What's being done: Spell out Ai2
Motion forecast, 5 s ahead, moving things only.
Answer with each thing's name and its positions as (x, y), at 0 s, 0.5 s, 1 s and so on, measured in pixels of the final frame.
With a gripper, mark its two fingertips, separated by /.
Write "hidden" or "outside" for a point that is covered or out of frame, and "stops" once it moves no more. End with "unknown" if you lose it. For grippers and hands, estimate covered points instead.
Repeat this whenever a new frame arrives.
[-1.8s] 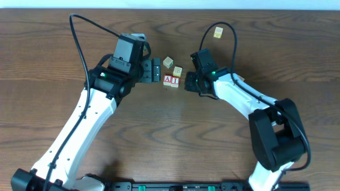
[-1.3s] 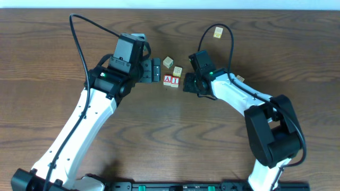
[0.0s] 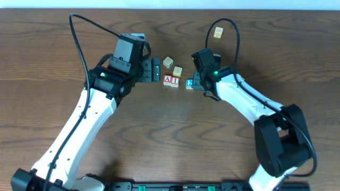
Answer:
blue number 2 block: (190, 84) (190, 84) (188, 84) (186, 83) (184, 83) stops
robot's left gripper: (131, 63)/(158, 65) (131, 63)/(158, 64) (130, 63)/(157, 64) (130, 63)/(157, 64) (130, 62)/(157, 64) (130, 62)/(157, 64) (130, 62)/(157, 64) (118, 61)/(147, 67) (90, 95)/(120, 103) (103, 95)/(131, 99) (107, 87)/(131, 96)
robot's right gripper: (202, 81)/(208, 82) (197, 82)/(203, 83) (195, 82)/(201, 83) (193, 82)/(199, 82) (190, 81)/(196, 81) (189, 80)/(197, 82) (189, 80)/(197, 82) (201, 75)/(226, 77) (220, 97)/(252, 97) (212, 100)/(240, 98) (224, 93)/(253, 90)

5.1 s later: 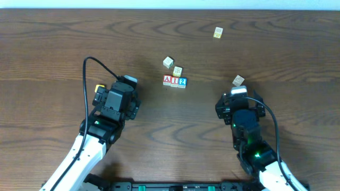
robot's left gripper: (106, 89)/(131, 99) (100, 90)/(127, 100) (91, 116)/(118, 123) (88, 133)/(114, 140) (85, 131)/(111, 136) (84, 132)/(111, 136) (83, 114)/(112, 116) (84, 108)/(113, 108) (84, 108)/(113, 108) (73, 110)/(102, 107) (73, 110)/(102, 107)
robot's right gripper: (224, 96)/(253, 92) (229, 107)/(258, 102) (246, 110)/(277, 111) (250, 109)/(282, 113) (253, 109)/(284, 114) (252, 109)/(284, 114) (259, 101)/(292, 108) (253, 105)/(285, 111) (250, 108)/(280, 113) (274, 108)/(305, 121) (273, 108)/(303, 119)

